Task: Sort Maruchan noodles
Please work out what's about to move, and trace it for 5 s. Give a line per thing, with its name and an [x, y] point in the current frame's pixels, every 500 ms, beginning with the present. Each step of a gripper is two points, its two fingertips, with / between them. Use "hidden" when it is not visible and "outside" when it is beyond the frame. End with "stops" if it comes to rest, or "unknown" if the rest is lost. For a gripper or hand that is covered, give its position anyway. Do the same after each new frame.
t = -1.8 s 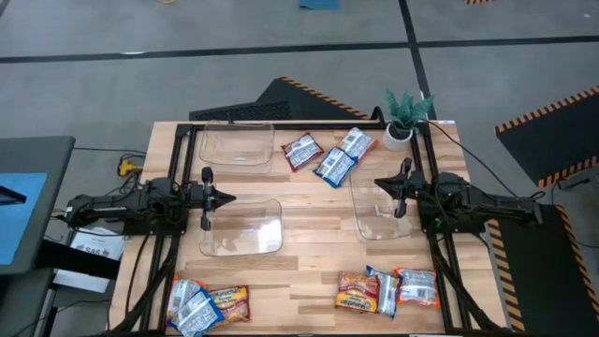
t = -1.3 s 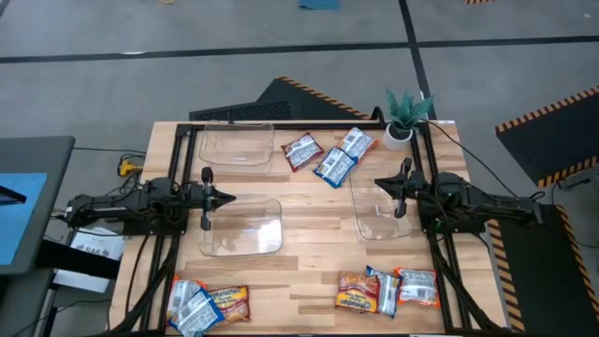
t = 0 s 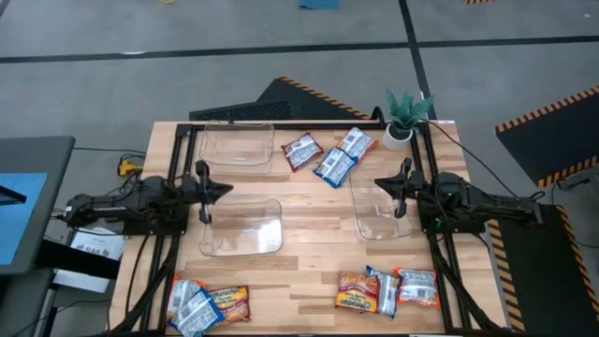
dark red and yellow noodle packet: [302, 152] [302, 152] [302, 152] [302, 152] [302, 152] [303, 150] [301, 148] [304, 157] [306, 165] stops
robot's left gripper: [233, 186]/[233, 187] [249, 160]/[253, 168] [294, 147]/[297, 156] [308, 147]/[312, 155] [303, 148]/[308, 156] [300, 145]/[305, 153] [300, 150]/[302, 153] [307, 156]/[307, 156] [317, 174]/[317, 174] [313, 171]/[313, 176] [309, 160]/[309, 171]

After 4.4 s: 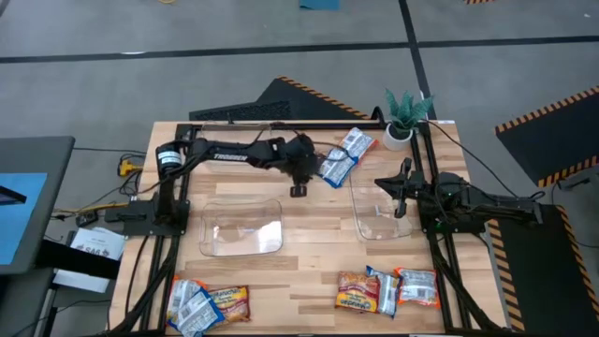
dark red and yellow noodle packet: [305, 166] [305, 166] [304, 165] [301, 162] [300, 159] [302, 149] [291, 137] [291, 150] [291, 164] [292, 172] [293, 171]
robot's left gripper: [313, 174]/[313, 178] [310, 161]/[311, 171] [305, 162]/[306, 172] [300, 165]/[300, 166] [304, 162]/[304, 162] [308, 150]/[308, 150] [282, 124]/[282, 124] [230, 130]/[230, 130] [271, 149]/[271, 151] [299, 167]/[299, 180] [301, 168]/[302, 181]

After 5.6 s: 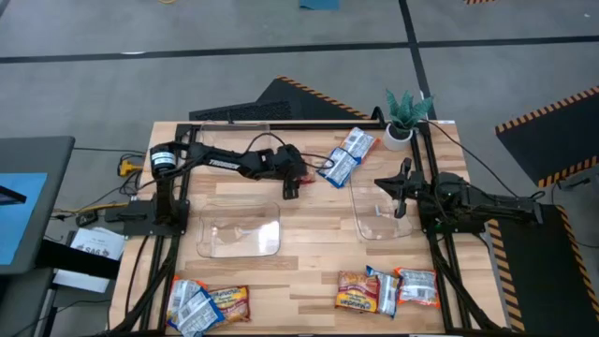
dark red and yellow noodle packet: [295, 170] [278, 151] [262, 132] [230, 138] [222, 147] stops
robot's left gripper: [299, 170]/[300, 182] [297, 172]/[297, 172] [288, 139]/[288, 139] [230, 142]/[230, 142] [225, 149]/[225, 149] [221, 144]/[222, 150] [252, 150]/[254, 162] [264, 171]/[263, 183] [263, 170]/[263, 182] [262, 166]/[263, 177] [260, 170]/[261, 181]
robot's right gripper: [375, 182]/[375, 180] [375, 182]/[375, 180] [375, 182]/[375, 180] [375, 182]/[375, 180] [375, 182]/[375, 180] [375, 182]/[375, 180] [375, 182]/[375, 180] [375, 182]/[375, 180] [393, 166]/[393, 164] [369, 186]/[368, 177] [373, 241]/[374, 232]

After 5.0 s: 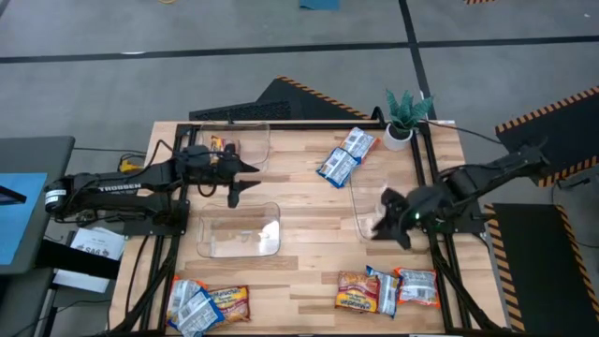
dark red and yellow noodle packet: [358, 291] [358, 291] [352, 289] [344, 287] [338, 265] [321, 221] [296, 173] [278, 161] [262, 157] [246, 152] [242, 152]
robot's left gripper: [260, 170]/[261, 181] [259, 172]/[260, 182] [258, 170]/[260, 180] [258, 169]/[260, 179] [258, 169]/[260, 179] [264, 167]/[263, 178] [248, 160]/[246, 173] [246, 160]/[244, 174] [247, 161]/[245, 174] stops
robot's right gripper: [373, 241]/[374, 232] [384, 285]/[390, 277] [365, 283]/[372, 275] [360, 275]/[360, 275] [344, 264]/[344, 264] [323, 218]/[323, 218] [297, 163]/[297, 163] [264, 125]/[264, 125] [249, 121]/[249, 120] [252, 122]/[256, 117] [301, 154]/[305, 145]

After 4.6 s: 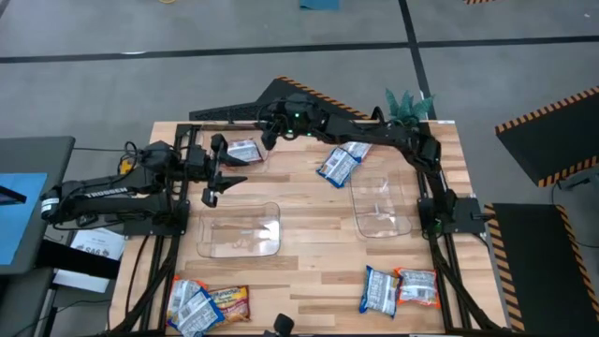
blue noodle packet: [196, 314] [196, 314] [196, 314] [196, 314] [196, 314] [196, 314] [196, 314] [196, 314] [201, 308] [212, 295] [225, 252]
robot's left gripper: [248, 163]/[246, 176] [250, 165]/[248, 177] [257, 169]/[257, 180] [255, 212]/[249, 222] [227, 268]/[222, 280] [217, 301]/[210, 313] [206, 304]/[201, 317] [205, 298]/[201, 311] [205, 296]/[204, 297] [210, 293]/[210, 293] [226, 241]/[226, 241]
robot's right gripper: [255, 123]/[260, 116] [311, 163]/[315, 154] [325, 193]/[326, 183] [325, 195]/[326, 185] [323, 194]/[325, 184] [322, 195]/[323, 185] [320, 199]/[322, 190] stops

